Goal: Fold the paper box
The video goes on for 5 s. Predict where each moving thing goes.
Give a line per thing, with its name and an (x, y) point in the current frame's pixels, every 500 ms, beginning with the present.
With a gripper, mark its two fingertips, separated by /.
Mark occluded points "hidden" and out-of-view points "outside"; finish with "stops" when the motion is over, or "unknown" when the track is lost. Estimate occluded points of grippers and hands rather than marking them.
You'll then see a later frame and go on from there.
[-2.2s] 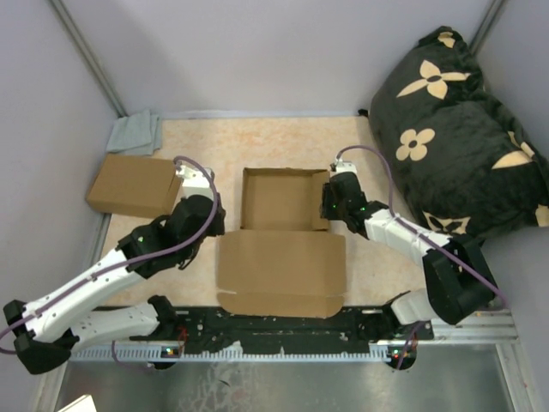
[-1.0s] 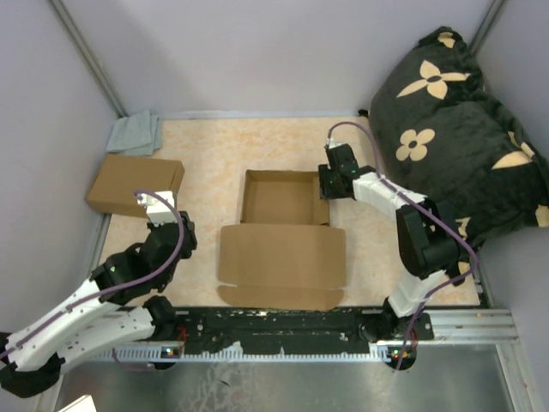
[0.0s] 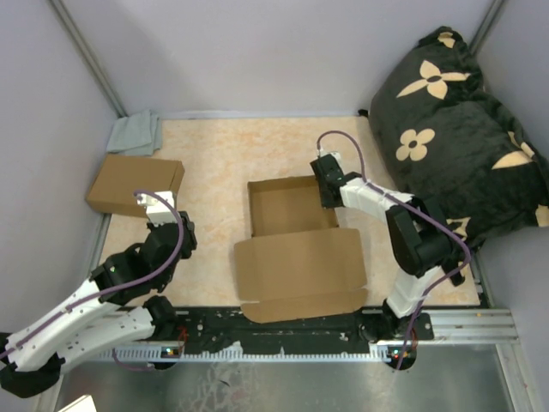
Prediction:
brown cardboard box with hinged lid: (298, 253) (273, 252) (259, 257) (259, 257) (259, 256) (263, 240) (276, 186) (247, 211) (247, 211) (247, 211) (259, 211)
robot's left gripper: (180, 224)/(192, 223) (180, 224)/(192, 223) (180, 224)/(192, 223) (180, 224)/(192, 223) (181, 224)/(192, 223) (180, 224)/(192, 223) (181, 224)/(193, 223) (181, 224)/(193, 223) (181, 224)/(192, 223) (182, 224)/(194, 224) (185, 226)/(210, 224)
robot's right gripper: (333, 203)/(333, 203) (321, 213)/(324, 214) (296, 211)/(324, 208) (275, 165)/(292, 154) (264, 188)/(277, 173) (288, 182)/(290, 181) (323, 217)/(329, 218) (285, 230)/(303, 227) (290, 199)/(315, 196) (293, 208)/(304, 205) (303, 210)/(303, 210)

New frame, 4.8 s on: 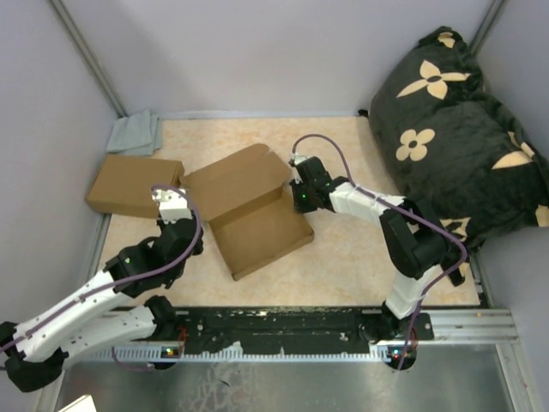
brown cardboard box with hinged lid: (247, 211) (278, 211) (285, 217) (286, 217) (286, 217) (286, 217) (286, 218) (289, 215) (289, 213) (286, 211) (283, 210)
robot's left gripper: (184, 225)/(196, 224) (210, 221)/(234, 220) (212, 201)/(234, 196) (214, 200)/(233, 193) (225, 198)/(239, 193) (226, 195)/(239, 191) (227, 196)/(238, 192) (230, 193)/(239, 190) (229, 192)/(239, 190) (227, 191)/(236, 189) (225, 192)/(235, 189)
robot's right gripper: (296, 209)/(297, 209) (325, 227)/(325, 227) (320, 239)/(342, 238) (340, 196)/(367, 204) (325, 190)/(346, 196) (326, 212)/(347, 215) (328, 232)/(338, 231) (335, 238)/(335, 238) (334, 235)/(334, 235) (326, 236)/(336, 235) (320, 229)/(339, 228)

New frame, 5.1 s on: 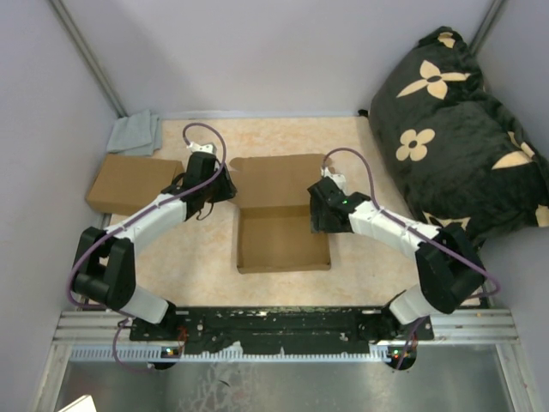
brown cardboard box with hinged lid: (283, 210) (283, 210) (283, 210) (282, 212) (278, 218) (275, 220) (273, 218) (273, 216) (282, 213) (287, 221) (286, 224)
robot's left gripper: (224, 192)/(235, 189) (224, 190)/(234, 187) (217, 188)/(231, 185) (231, 189)/(235, 188) (231, 193)/(231, 193) (228, 192)/(228, 192) (225, 194)/(225, 194) (224, 193)/(224, 193) (218, 184)/(230, 185) (217, 168)/(230, 169) (209, 182)/(222, 183)
robot's right gripper: (320, 227)/(340, 227) (325, 218)/(346, 219) (327, 220)/(349, 222) (328, 222)/(349, 223) (338, 199)/(358, 204) (327, 193)/(345, 196) (321, 194)/(337, 195) (324, 192)/(326, 192) (334, 175)/(335, 175) (335, 192)/(335, 191) (334, 192)/(335, 191)

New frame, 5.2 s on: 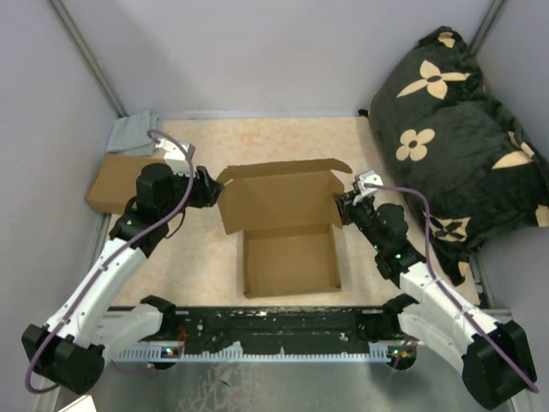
brown cardboard box with hinged lid: (286, 225) (286, 225) (286, 227) (283, 227) (282, 221) (286, 208) (289, 210) (294, 214) (294, 213) (288, 208) (283, 203)
robot's left gripper: (210, 184)/(223, 186) (214, 186)/(226, 188) (233, 196)/(240, 198) (232, 195)/(232, 195) (226, 195)/(226, 195) (233, 184)/(233, 184) (240, 177)/(241, 177) (248, 185)/(252, 186) (250, 191)/(250, 191) (255, 196)/(255, 196) (235, 180)/(235, 180)
robot's right gripper: (334, 193)/(335, 193) (334, 194)/(334, 193) (332, 196)/(334, 195) (324, 188)/(339, 183) (329, 192)/(335, 190) (328, 182)/(330, 182) (330, 187)/(333, 187) (333, 198)/(336, 197) (333, 209)/(337, 209) (334, 218)/(345, 217) (326, 218)/(341, 215)

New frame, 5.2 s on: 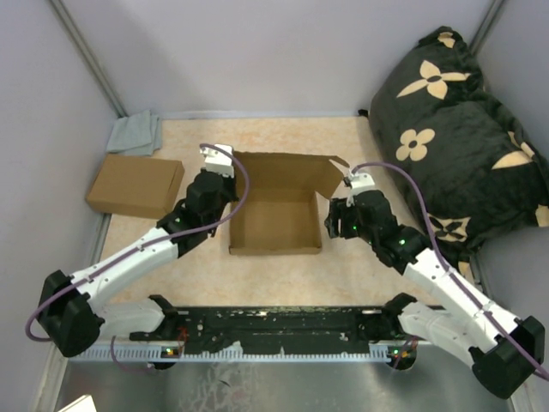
brown cardboard box with hinged lid: (280, 201) (277, 204) (277, 205) (280, 206) (282, 206) (287, 213) (289, 219) (290, 221) (291, 222) (292, 226) (291, 227)
robot's left gripper: (231, 173)/(231, 173) (226, 178)/(226, 178) (227, 179)/(227, 179) (234, 180)/(234, 180) (237, 178)/(237, 178) (242, 189)/(247, 189) (236, 214)/(243, 214) (226, 232)/(232, 232) (221, 205)/(228, 205) (230, 192)/(238, 192) (253, 222)/(260, 223)
robot's right gripper: (327, 221)/(344, 217) (326, 204)/(348, 199) (325, 183)/(341, 179) (320, 185)/(323, 184) (318, 181)/(321, 180) (324, 194)/(327, 193) (324, 215)/(335, 212) (310, 249)/(320, 244) (297, 215)/(304, 207) (298, 188)/(310, 183) (316, 224)/(328, 224)

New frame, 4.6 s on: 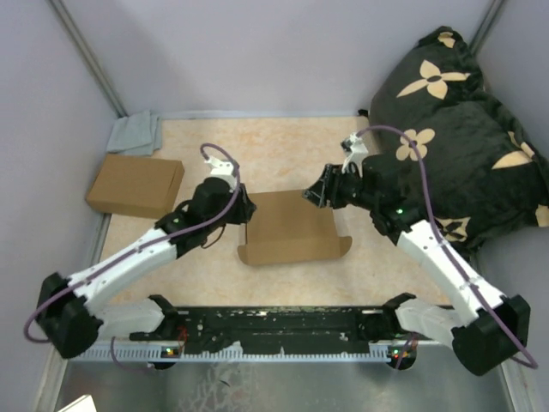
brown cardboard box with hinged lid: (292, 227) (291, 227) (286, 217) (285, 217) (286, 215) (288, 206) stops
robot's left gripper: (247, 205)/(254, 206) (254, 223)/(261, 223) (248, 195)/(256, 196) (233, 213)/(241, 212) (239, 223)/(247, 222) (245, 203)/(253, 203) (234, 200)/(247, 200) (232, 221)/(245, 222) (239, 223)/(252, 225) (238, 226)/(251, 228) (242, 231)/(254, 233)
robot's right gripper: (303, 193)/(316, 191) (315, 223)/(327, 224) (308, 209)/(321, 210) (312, 199)/(330, 200) (316, 216)/(333, 217) (313, 216)/(329, 217) (319, 207)/(341, 210) (322, 228)/(344, 230) (317, 230)/(339, 231) (316, 232)/(337, 232) (315, 235)/(335, 235)

